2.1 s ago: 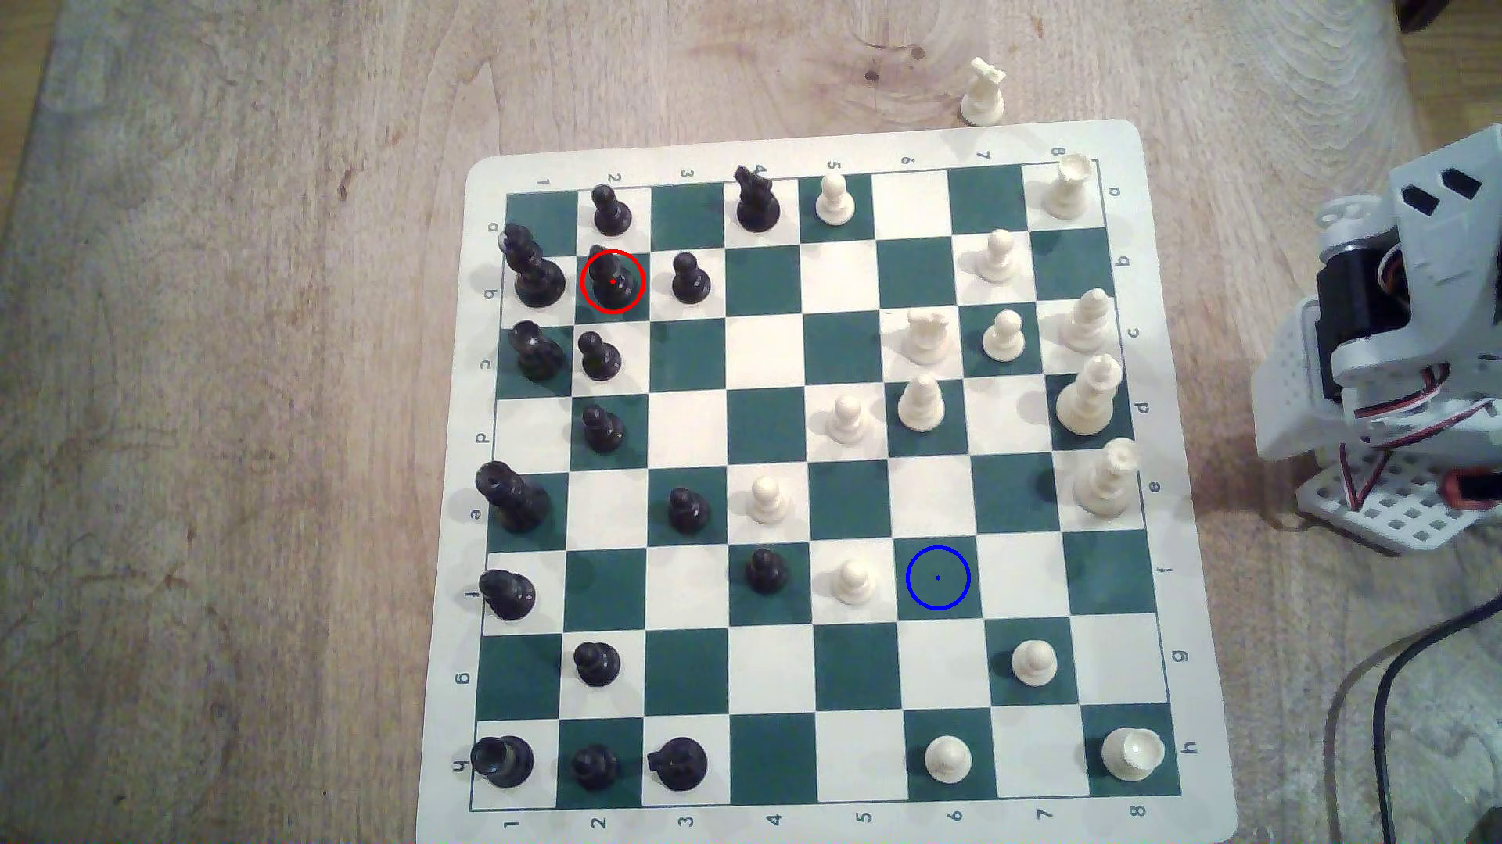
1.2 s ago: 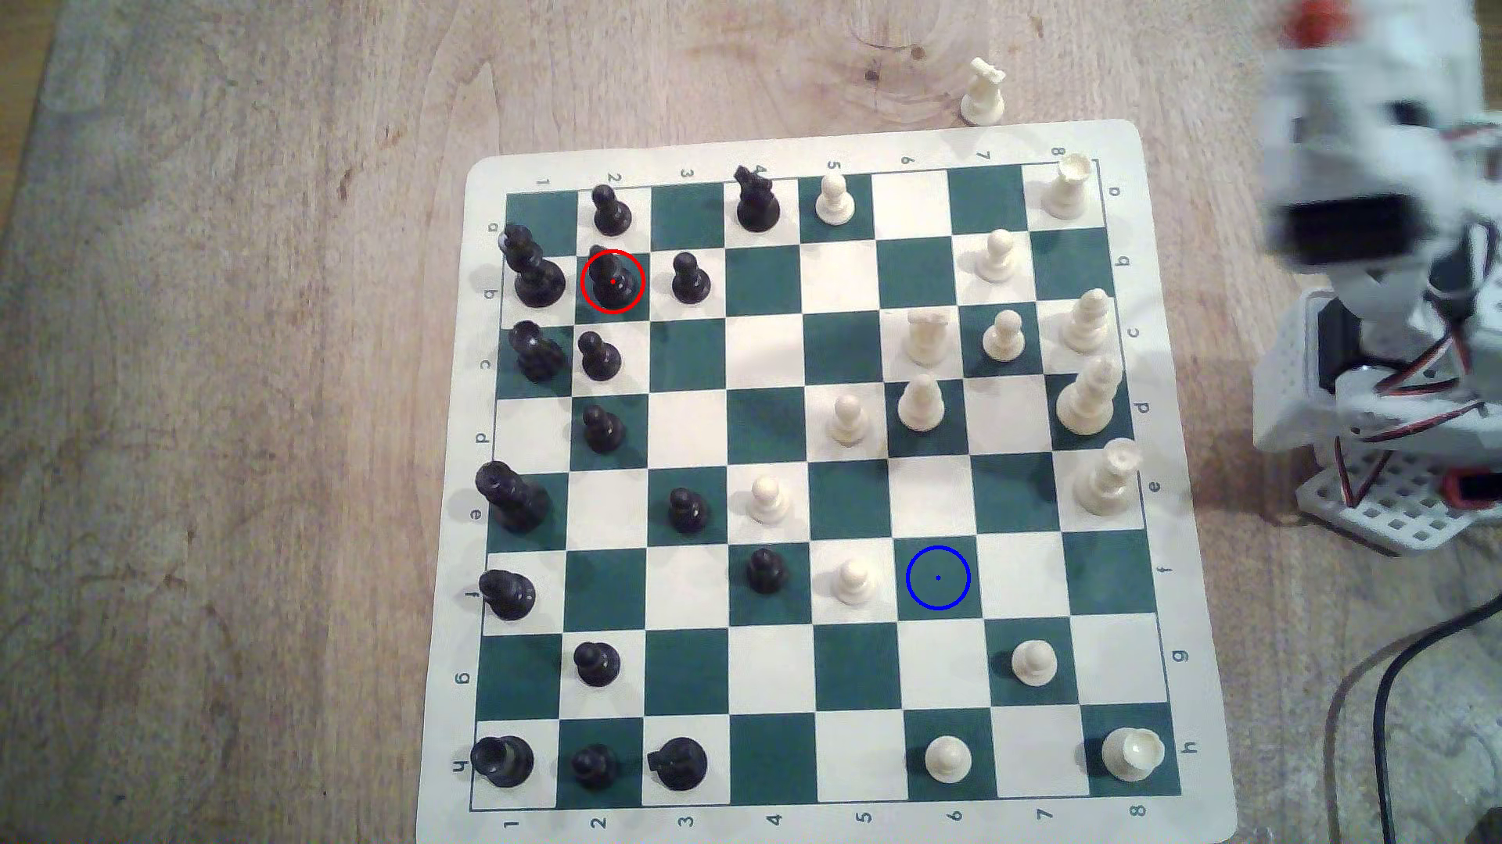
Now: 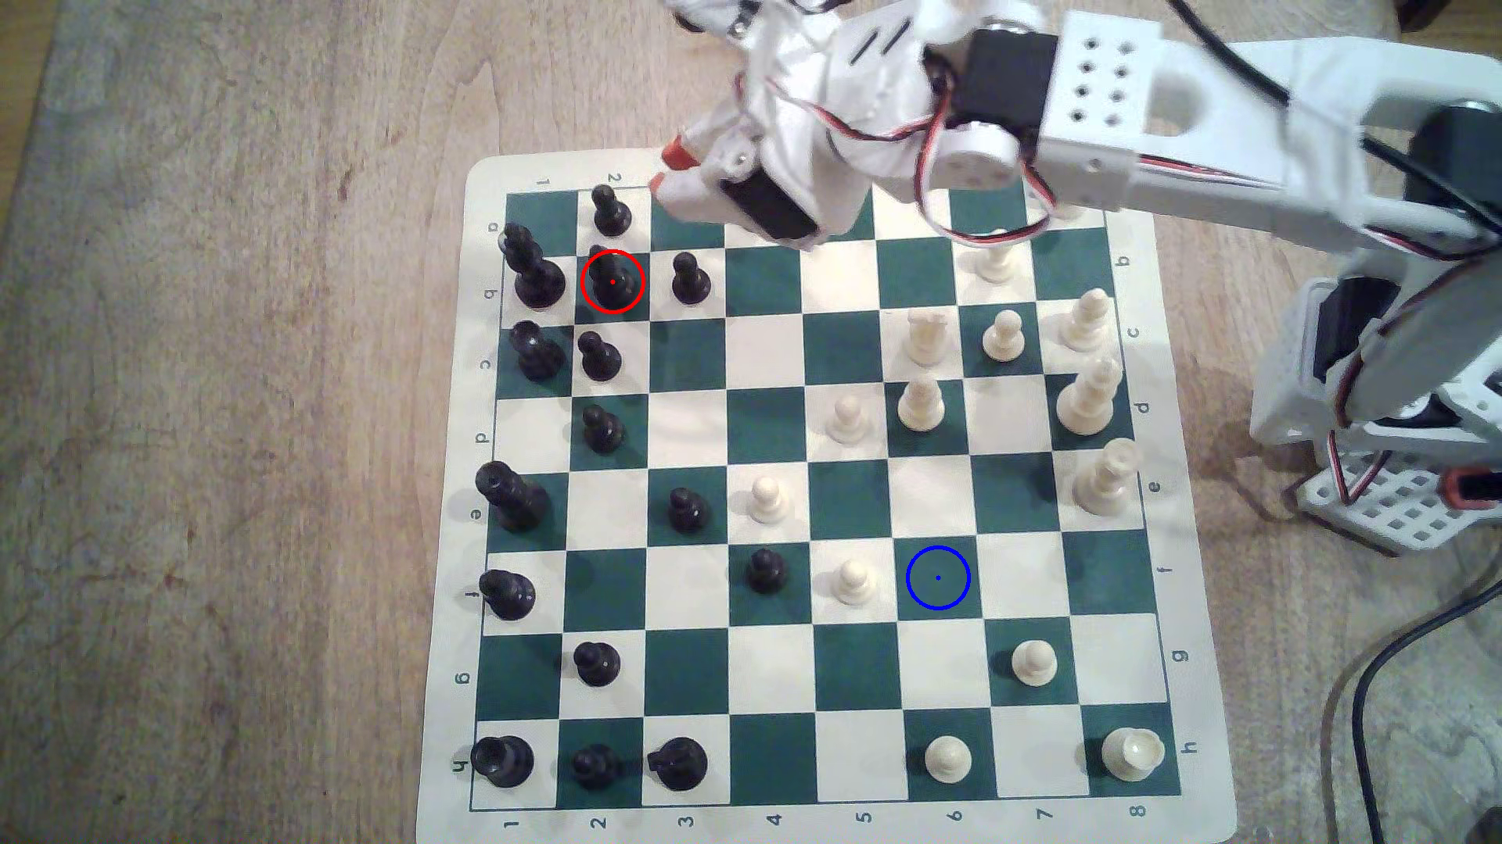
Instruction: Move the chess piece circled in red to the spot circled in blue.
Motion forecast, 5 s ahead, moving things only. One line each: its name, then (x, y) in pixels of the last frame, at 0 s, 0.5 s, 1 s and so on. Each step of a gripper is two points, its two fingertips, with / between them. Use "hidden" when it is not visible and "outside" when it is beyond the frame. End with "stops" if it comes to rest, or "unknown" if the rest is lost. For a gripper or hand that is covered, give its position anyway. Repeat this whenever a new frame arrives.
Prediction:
black chess piece: (613, 277) (613, 277) (613, 277) (613, 277) (613, 277) (613, 277) (612, 275) (626, 258) (704, 317) (855, 485) (952, 555)
gripper: (659, 176)/(655, 189) (646, 198)/(634, 229) (620, 210)/(608, 238) (601, 223)/(589, 251) (599, 235)/(588, 263) (598, 259)/(588, 284) (594, 256)/(590, 269) (602, 219)/(596, 233) (679, 270)/(676, 287) (853, 462)/(857, 480) (965, 557)/(972, 574)

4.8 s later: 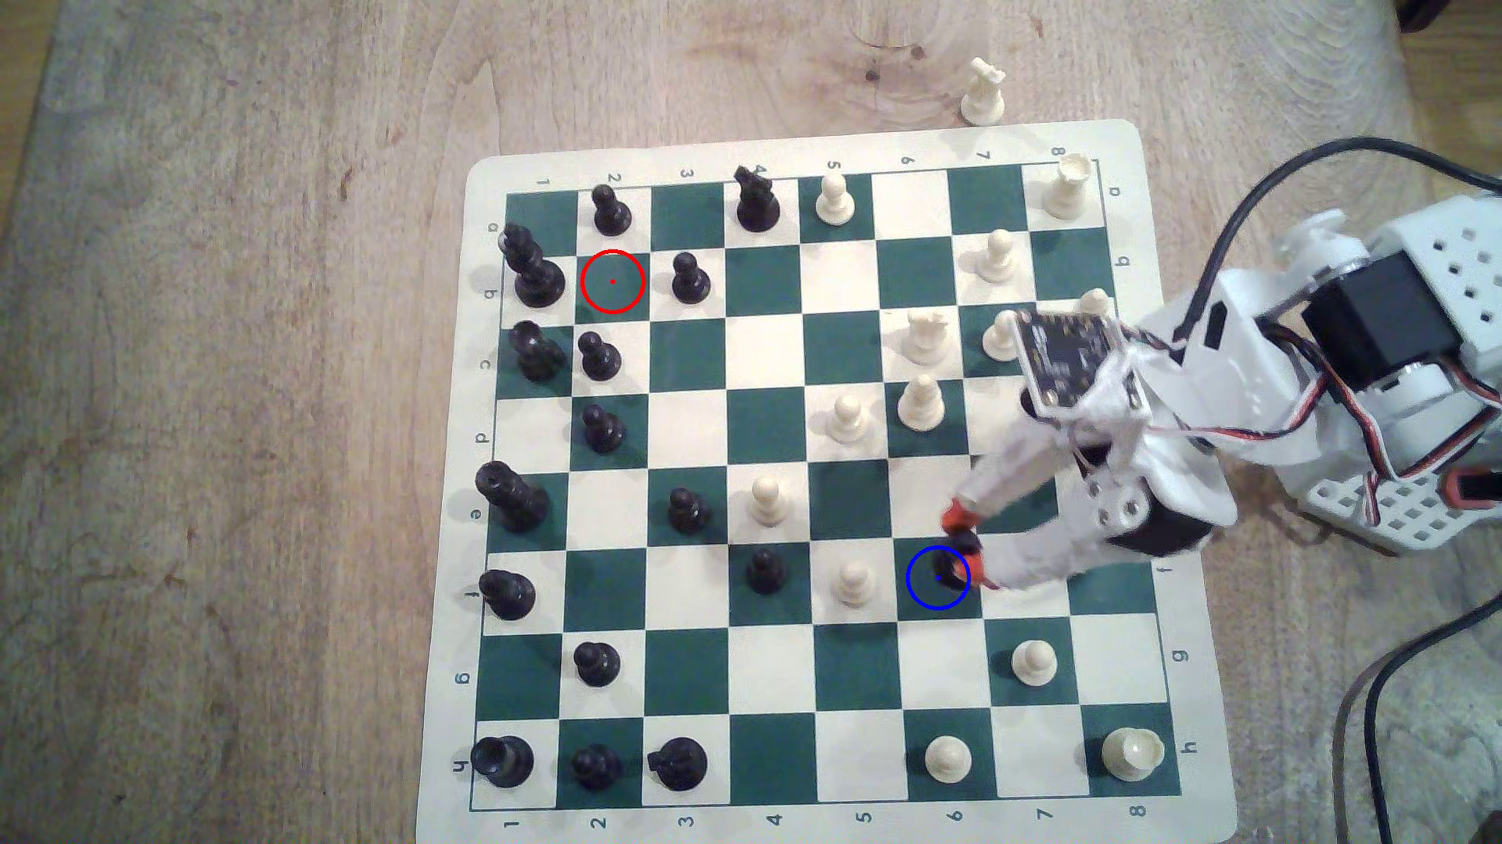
gripper: (951, 543)/(958, 561) (934, 539)/(940, 555) (920, 557)/(927, 573) (928, 563)/(934, 578) (922, 566)/(928, 581) (912, 559)/(918, 575) (911, 566)/(917, 582) (904, 566)/(910, 582) (913, 572)/(919, 588) (921, 568)/(934, 600) (961, 545)/(982, 598)

